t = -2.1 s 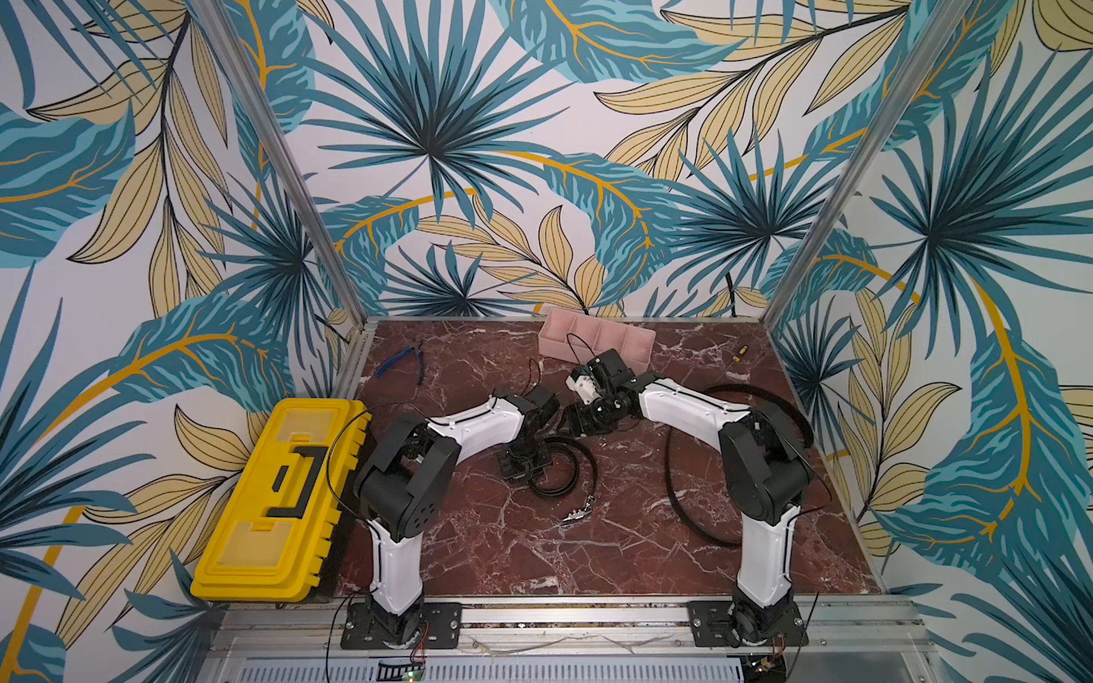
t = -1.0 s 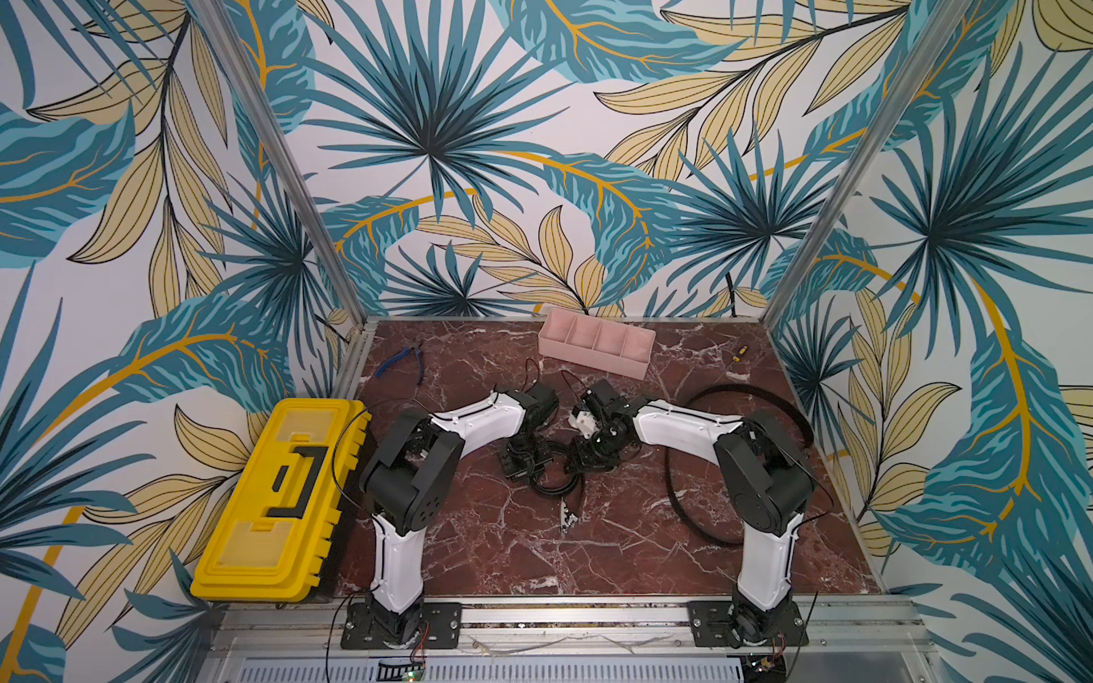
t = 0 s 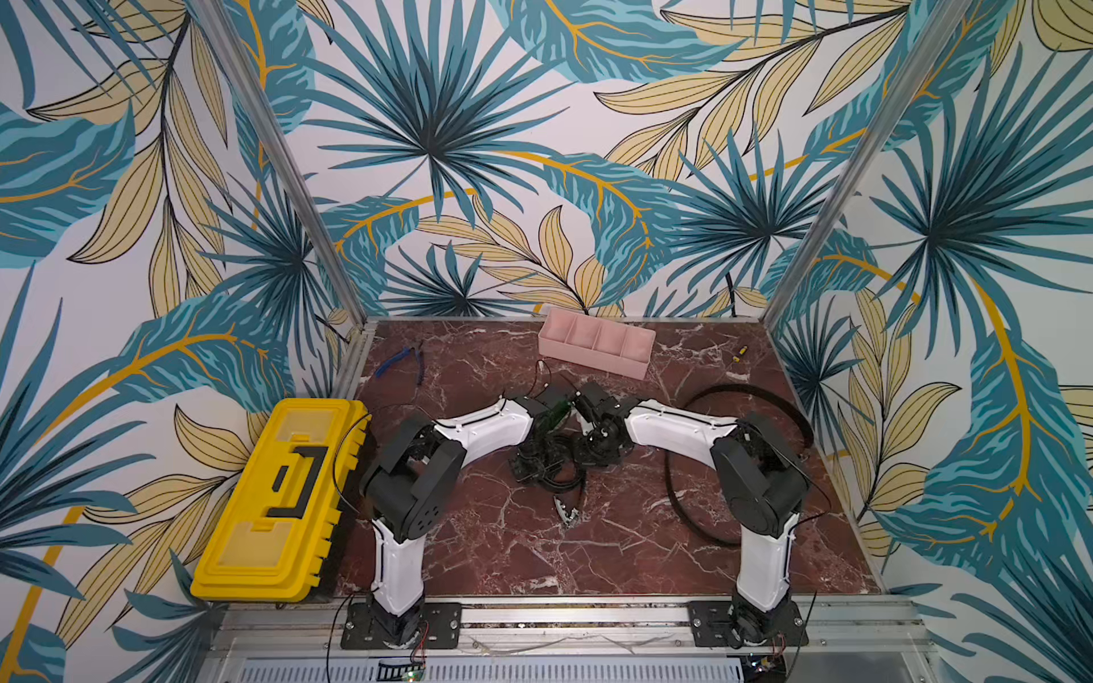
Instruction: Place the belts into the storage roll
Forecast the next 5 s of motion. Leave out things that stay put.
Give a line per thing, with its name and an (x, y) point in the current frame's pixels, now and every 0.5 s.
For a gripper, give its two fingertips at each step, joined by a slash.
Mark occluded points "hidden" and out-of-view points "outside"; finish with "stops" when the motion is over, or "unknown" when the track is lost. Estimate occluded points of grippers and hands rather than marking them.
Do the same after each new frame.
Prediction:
black belt with silver buckle: (557, 468) (569, 456) (612, 404) (646, 367) (663, 356) (675, 352) (673, 351) (670, 350) (656, 351) (616, 353) (569, 356)
pink compartment organizer: (596, 345) (596, 345) (596, 345) (596, 345) (596, 345) (595, 346) (588, 353) (572, 375) (549, 403) (524, 407) (513, 403)
robot's left gripper: (536, 486)/(551, 479) (505, 477)/(538, 457) (503, 403)/(532, 375) (537, 346)/(556, 315) (546, 362)/(560, 332) (548, 361)/(556, 344) (539, 364)/(544, 357) (522, 375)/(525, 373) (499, 380)/(500, 379) (468, 390)/(470, 389) (453, 397)/(470, 378)
robot's right gripper: (576, 465)/(581, 465) (589, 454)/(593, 454) (635, 392)/(640, 391) (672, 353)/(678, 351) (689, 340)/(695, 339) (702, 338)/(708, 337) (703, 339)/(709, 338) (697, 337)/(703, 336) (685, 339)/(691, 339) (627, 342)/(631, 340) (574, 339)/(578, 336)

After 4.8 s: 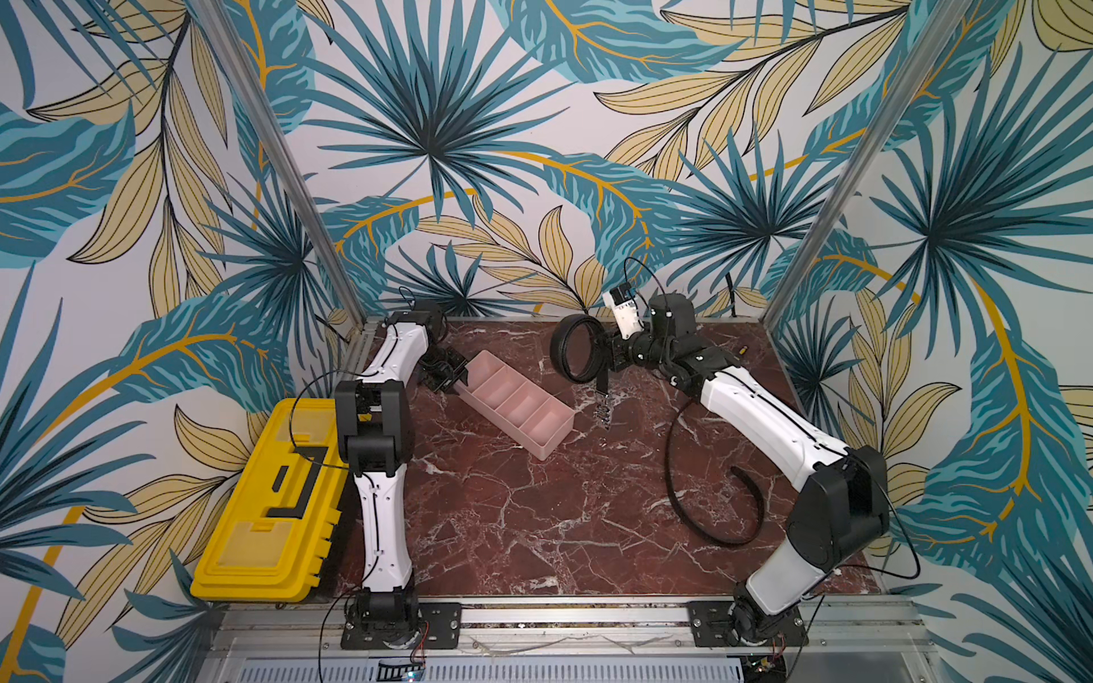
black belt with silver buckle: (582, 353) (550, 360) (521, 398) (521, 412) (524, 415) (526, 420) (524, 420) (519, 411) (518, 405) (522, 406) (526, 413)
robot's left gripper: (459, 394)/(467, 385) (442, 368)/(469, 341) (450, 347)/(484, 327) (473, 402)/(506, 392) (485, 408)/(519, 407) (498, 404)/(523, 407) (511, 408)/(524, 409) (508, 393)/(522, 393) (511, 390)/(525, 391) (516, 391)/(530, 394) (525, 402)/(540, 406)
robot's right gripper: (591, 339)/(595, 337) (558, 341)/(561, 338) (526, 372)/(529, 367) (524, 382)/(526, 377) (524, 387)/(526, 381) (525, 393)/(527, 387) (525, 393)/(527, 388) (521, 381)/(528, 368) (571, 355)/(591, 343) (593, 348)/(614, 341) (599, 367)/(618, 360)

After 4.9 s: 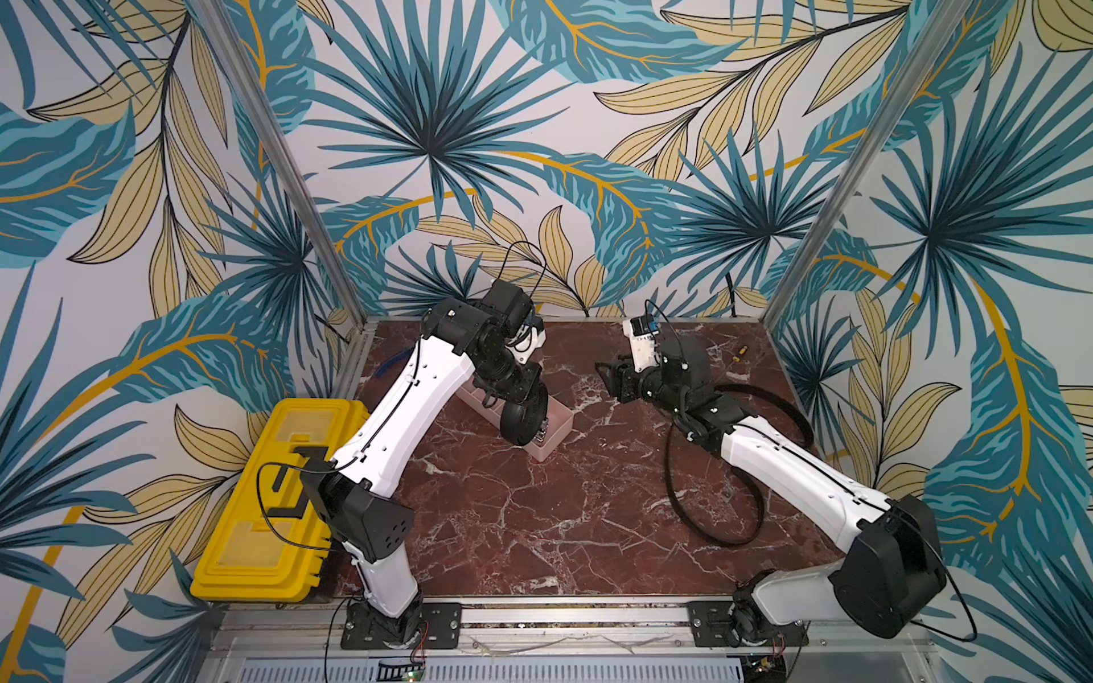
black belt with silver buckle: (524, 412) (535, 420) (540, 415) (542, 417) (544, 419) (545, 420) (545, 420) (545, 419) (546, 405) (545, 373) (545, 363)
pink compartment organizer: (512, 403) (512, 403) (512, 403) (512, 403) (512, 403) (511, 405) (511, 406) (512, 404) (508, 393) (504, 371) (504, 364)
robot's left gripper: (522, 398)/(536, 402) (532, 406)/(546, 411) (538, 398)/(552, 402) (540, 404)/(553, 409) (537, 408)/(550, 412) (540, 414)/(553, 418) (539, 416)/(552, 421) (542, 413)/(554, 418) (539, 399)/(551, 402) (542, 364)/(554, 364) (537, 364)/(553, 365)
robot's right gripper: (597, 365)/(618, 358) (593, 373)/(610, 369) (589, 377)/(604, 374) (595, 378)/(609, 377) (597, 382)/(610, 381) (598, 391)/(611, 390) (597, 404)/(610, 403) (597, 416)/(609, 418) (601, 420)/(613, 422) (610, 418)/(623, 419) (625, 423)/(638, 425)

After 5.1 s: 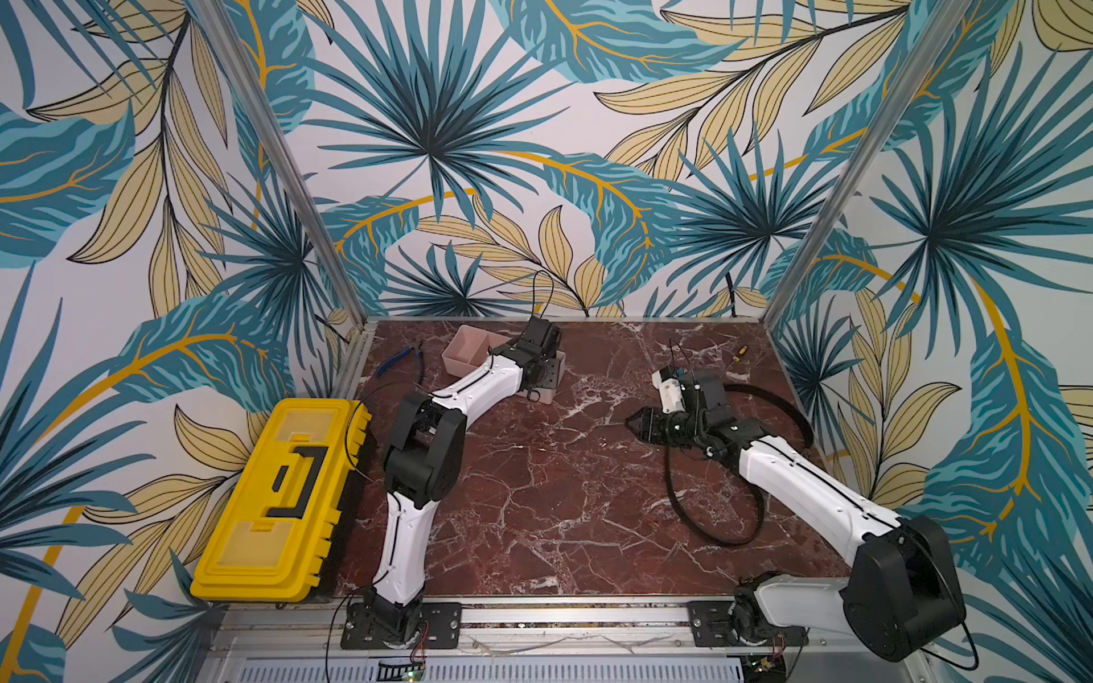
dark brown belt: (733, 458) (733, 458) (733, 458) (733, 458) (733, 458) (724, 455) (716, 451) (676, 440) (665, 436) stops
robot's left gripper: (531, 373)/(553, 375) (509, 352)/(549, 355) (497, 367)/(540, 364) (500, 404)/(541, 399) (500, 400)/(541, 397) (537, 417)/(575, 416) (536, 412)/(575, 410) (515, 402)/(554, 398) (536, 384)/(572, 393) (610, 406)/(607, 449) (641, 455)/(617, 487)
robot's right gripper: (627, 422)/(640, 424) (648, 413)/(671, 418) (657, 440)/(688, 446) (589, 444)/(614, 450) (556, 412)/(583, 423) (647, 454)/(689, 462) (633, 458)/(649, 464) (565, 446)/(572, 447) (603, 404)/(640, 416) (675, 433)/(713, 456) (705, 439)/(742, 470)

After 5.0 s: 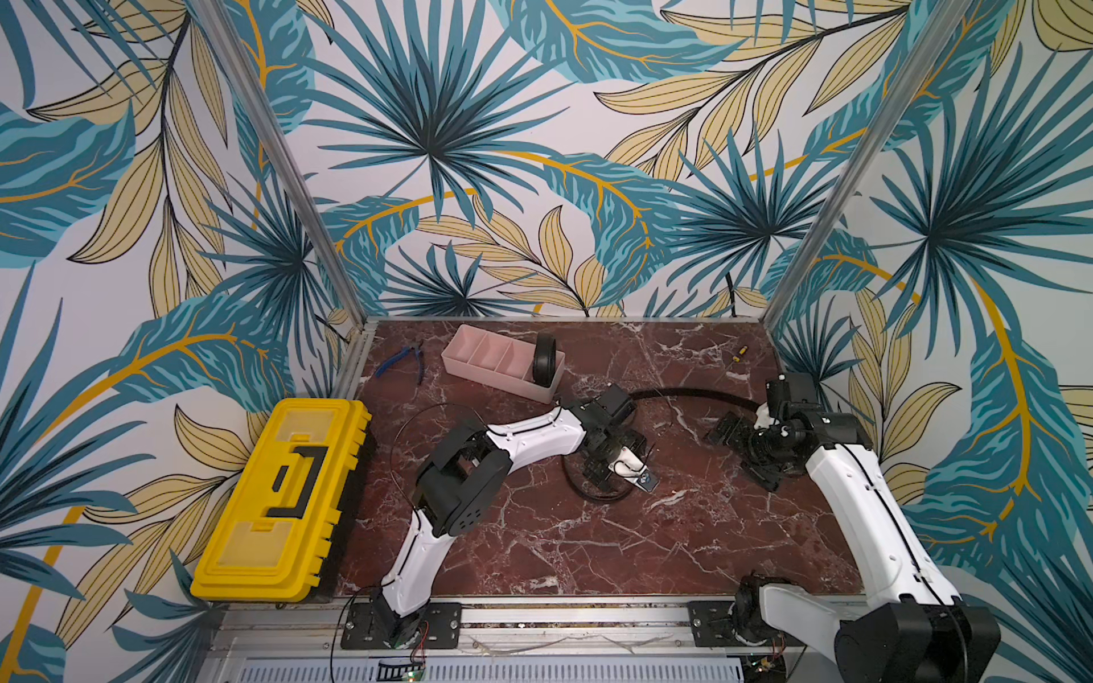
dark brown belt: (661, 434) (661, 435) (661, 436) (661, 437) (657, 446) (657, 445) (664, 440) (669, 437) (668, 437) (651, 443) (623, 448)
robot's left gripper: (641, 455)/(617, 487) (650, 453)/(625, 479) (646, 472)/(628, 486) (621, 487)/(615, 494) (604, 484)/(603, 485) (599, 467)/(599, 468) (606, 453)/(606, 454) (610, 446)/(610, 447) (601, 445)/(602, 446) (565, 455)/(566, 455) (535, 478)/(536, 477)
robot's right gripper: (705, 439)/(742, 470) (702, 457)/(737, 491) (700, 461)/(732, 496) (698, 460)/(728, 497) (699, 429)/(729, 464) (689, 377)/(721, 403) (677, 385)/(708, 409) (681, 395)/(704, 415) (696, 409)/(710, 421) (698, 427)/(702, 432) (696, 435)/(704, 443)

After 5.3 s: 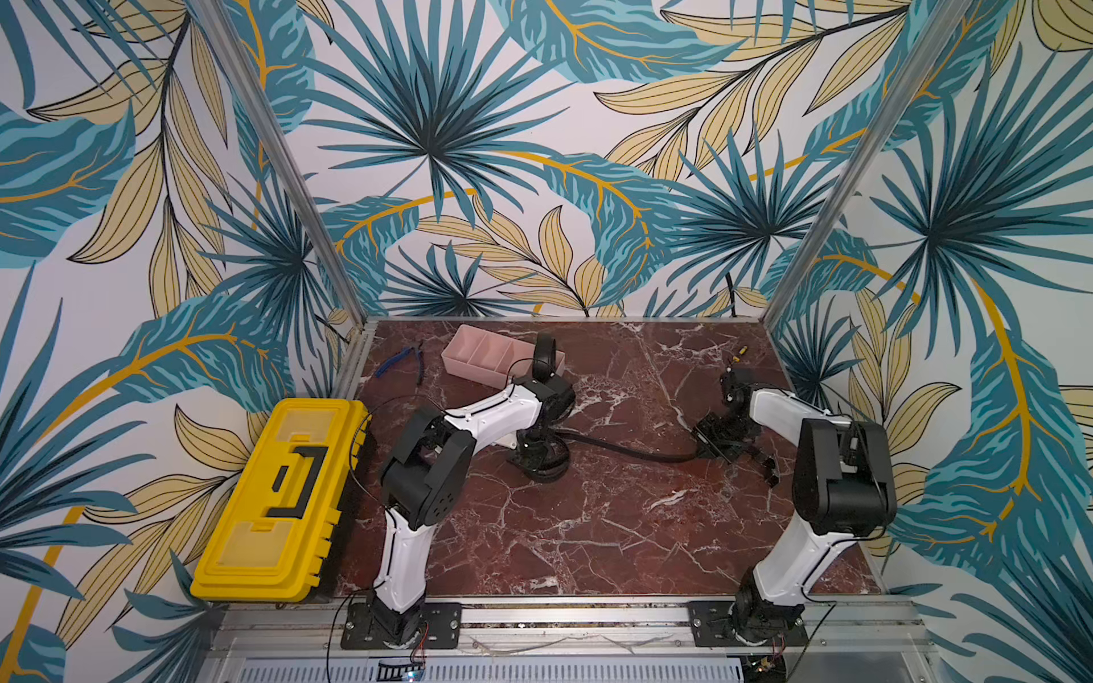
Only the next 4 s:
dark brown belt: (608, 452) (584, 466) (577, 470) (570, 474) (565, 476) (532, 475) (527, 465) stops
robot's right gripper: (697, 455)/(699, 456) (622, 493)/(624, 495) (582, 483)/(599, 503) (621, 442)/(646, 456) (637, 494)/(655, 498) (549, 500)/(566, 510) (582, 448)/(602, 447) (564, 455)/(575, 444) (555, 457)/(561, 446)

